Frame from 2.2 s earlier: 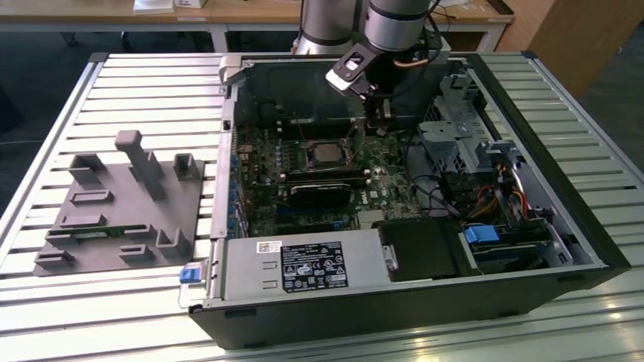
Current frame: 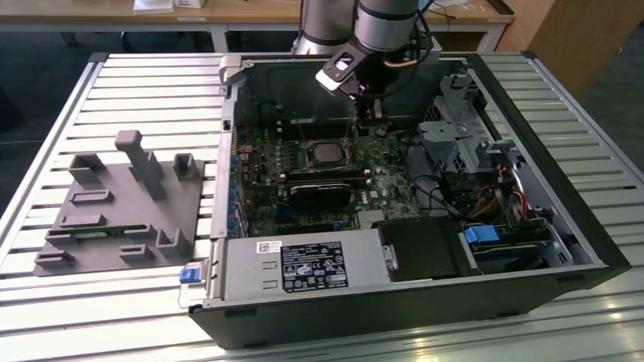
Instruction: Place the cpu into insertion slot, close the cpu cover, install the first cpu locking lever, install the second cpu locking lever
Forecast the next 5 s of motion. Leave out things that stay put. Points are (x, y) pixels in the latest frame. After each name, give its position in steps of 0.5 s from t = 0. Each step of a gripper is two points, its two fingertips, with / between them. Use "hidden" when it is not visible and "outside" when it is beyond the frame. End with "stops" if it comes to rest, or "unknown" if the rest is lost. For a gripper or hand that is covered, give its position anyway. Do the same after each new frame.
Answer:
gripper: (367, 150)/(367, 150) (365, 151)/(365, 150) (363, 151)/(363, 151) (361, 151)/(361, 151) (361, 151)/(361, 151) (361, 151)/(361, 151) (359, 152)/(359, 152) (356, 152)/(356, 152) (356, 154)/(356, 154) (352, 155)/(352, 155) (350, 155)/(350, 155)

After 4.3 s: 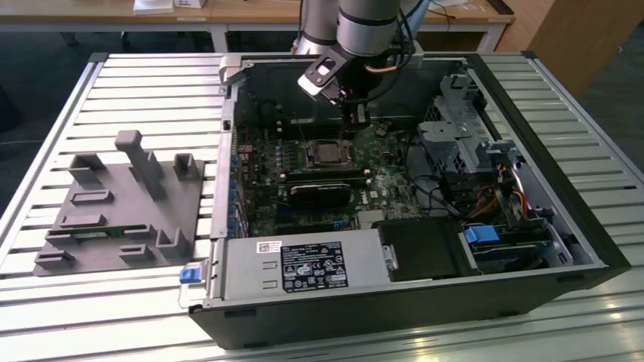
metal cpu socket cover: (341, 142) (340, 142) (339, 142) (338, 142) (337, 143) (335, 144) (333, 146) (332, 147) stops
gripper: (354, 155)/(354, 154) (350, 155)/(350, 155) (350, 155)/(350, 155) (348, 156)/(348, 155) (346, 156)/(346, 156) (344, 158)/(344, 158) (340, 160)/(340, 159) (337, 161)/(337, 161) (335, 163)/(335, 163) (332, 164)/(332, 164) (330, 166)/(330, 165)

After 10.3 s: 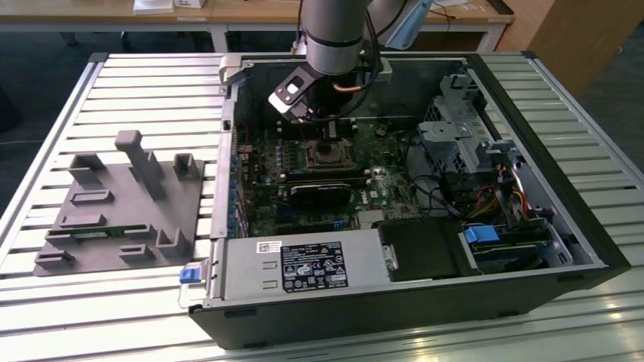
gripper: (330, 168)/(330, 168) (332, 168)/(332, 167) (337, 166)/(337, 166) (337, 166)/(337, 165) (337, 165)/(337, 164) (337, 164)/(337, 163) (337, 162)/(337, 162) (338, 161)/(337, 161) (338, 159)/(338, 159) stops

